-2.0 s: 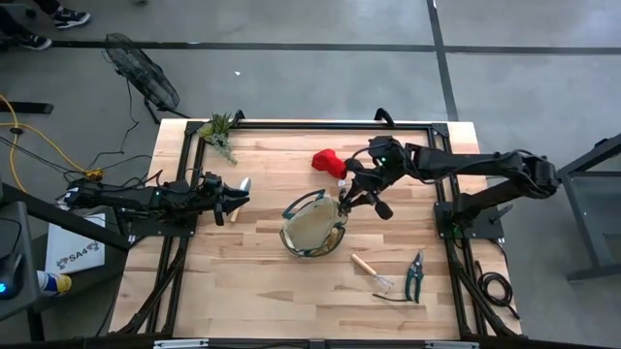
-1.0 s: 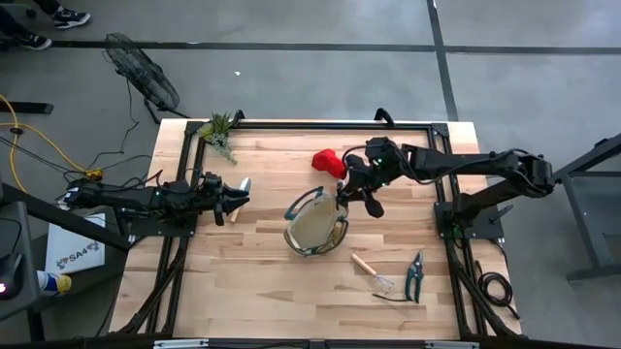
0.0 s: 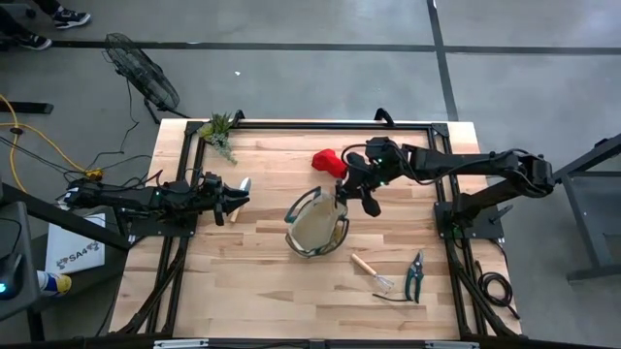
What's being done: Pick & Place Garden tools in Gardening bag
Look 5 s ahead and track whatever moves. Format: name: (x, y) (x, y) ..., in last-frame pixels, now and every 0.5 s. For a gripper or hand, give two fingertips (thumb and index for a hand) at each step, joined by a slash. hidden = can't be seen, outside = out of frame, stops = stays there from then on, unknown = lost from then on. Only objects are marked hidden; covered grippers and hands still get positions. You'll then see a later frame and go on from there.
canvas gardening bag with green handles: (316, 223) (317, 224) (319, 226) (321, 229) (322, 230) (323, 232) (321, 236) (320, 234) (319, 231) (320, 227) (322, 226)
wooden-handled garden tool with black strap: (338, 232) (339, 234) (340, 235) (341, 239) (342, 242) (343, 245) (343, 250) (342, 248) (341, 244) (341, 239) (342, 236)
robot's right gripper: (336, 198)/(336, 195) (338, 204)/(337, 202) (339, 206)/(338, 204) (338, 202)/(338, 200) (344, 210)/(343, 208) (345, 209)/(344, 207) (342, 210)/(341, 208) (345, 214)/(343, 212) (344, 214)/(342, 212) (343, 209)/(341, 207) (340, 203)/(339, 201)

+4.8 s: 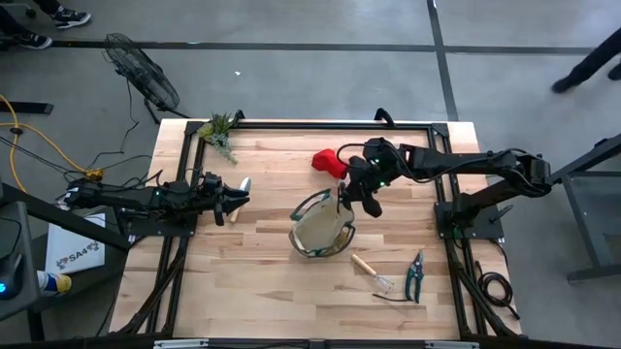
robot's right gripper: (340, 200)/(339, 198) (343, 209)/(341, 207) (343, 210)/(341, 207) (345, 214)/(340, 207) (345, 213)/(341, 206) (346, 211)/(344, 209) (357, 209)/(353, 201) (379, 215)/(378, 210) (388, 226)/(391, 223) (385, 231)/(391, 229) (392, 268)/(402, 268)

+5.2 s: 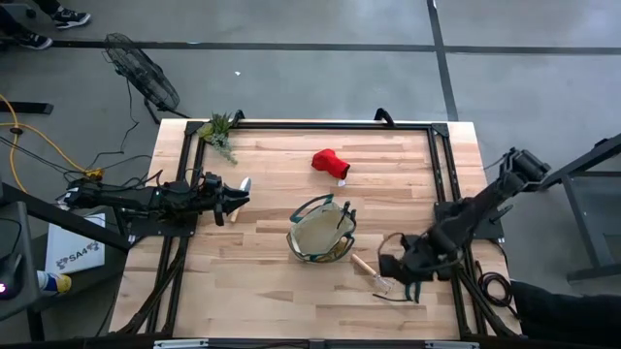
teal pruning shears: (414, 277) hidden hidden hidden hidden (408, 269) (398, 242) (387, 221) (376, 203) (366, 183) (362, 172)
gloved human hand: outside outside outside outside (543, 1)/(527, 10) (532, 0)/(510, 2) (510, 32)/(495, 41) outside outside outside outside
robot's left gripper: (248, 194)/(249, 199) (248, 194)/(249, 199) (248, 194)/(249, 199) (248, 194)/(249, 199) (248, 194)/(249, 199) (248, 194)/(249, 199) (248, 194)/(249, 199) (248, 191)/(249, 196) (246, 182)/(246, 189) (285, 171)/(287, 182) (339, 166)/(340, 174)
robot's right gripper: (397, 280)/(411, 281) (407, 291)/(422, 293) (399, 292)/(413, 294) (400, 293)/(408, 293) (403, 295)/(406, 295) (397, 287)/(400, 287) (398, 263)/(399, 263) (387, 243)/(387, 242) (375, 222)/(375, 222) (360, 197)/(360, 198) (359, 184)/(359, 185)

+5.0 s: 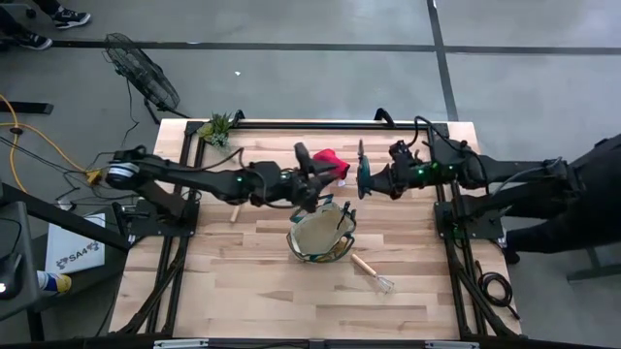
teal pruning shears: (362, 172) (360, 174) (355, 175) (349, 176) (348, 176) (347, 174) (346, 173) (344, 171) (331, 162) (311, 164) (287, 174)
robot's left gripper: (339, 166)/(340, 174) (352, 181)/(350, 187) (354, 186)/(352, 191) (354, 187)/(352, 192) (354, 191)/(353, 193) (353, 192)/(352, 194) (352, 186)/(351, 188) (351, 181)/(350, 183) (344, 168)/(344, 171) (315, 150)/(317, 154) (292, 167)/(294, 170)
robot's right gripper: (359, 184)/(359, 185) (359, 185)/(359, 186) (350, 189)/(351, 190) (346, 186)/(346, 188) (346, 185)/(346, 186) (347, 186)/(347, 191) (353, 188)/(353, 194) (366, 188)/(367, 194) (382, 186)/(384, 188) (392, 190)/(399, 186) (414, 180)/(419, 172)

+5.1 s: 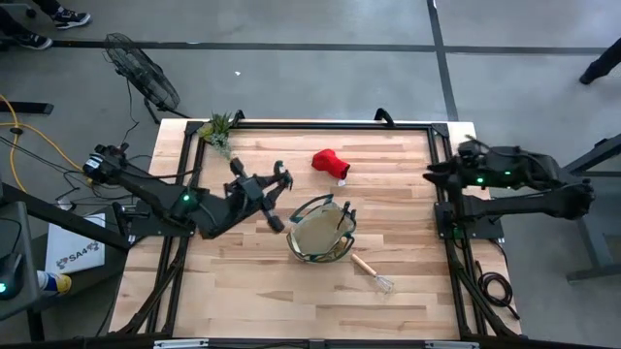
teal pruning shears: (282, 175) (281, 209) (281, 230) (285, 236) (295, 243) (303, 250) (285, 249) (300, 238) (298, 237) (294, 234) (294, 234)
robot's left gripper: (289, 173)/(292, 176) (281, 209)/(283, 211) (281, 224)/(283, 226) (288, 231)/(290, 233) (305, 245)/(307, 248) (308, 255)/(309, 258) (288, 247)/(290, 250) (306, 239)/(308, 242) (305, 238)/(307, 241) (299, 235)/(301, 237) (299, 233)/(300, 236)

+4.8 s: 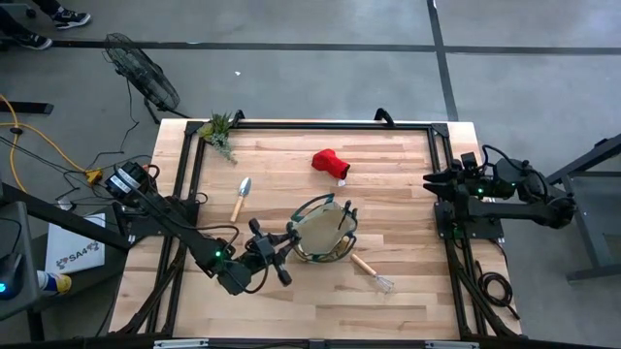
robot's left gripper: (299, 234)/(301, 237) (299, 233)/(300, 236) (300, 236)/(302, 239) (302, 241)/(304, 244) (294, 242)/(296, 245) (295, 241)/(297, 244) (302, 236)/(304, 238) (301, 239)/(302, 242) (300, 243)/(302, 246) stops

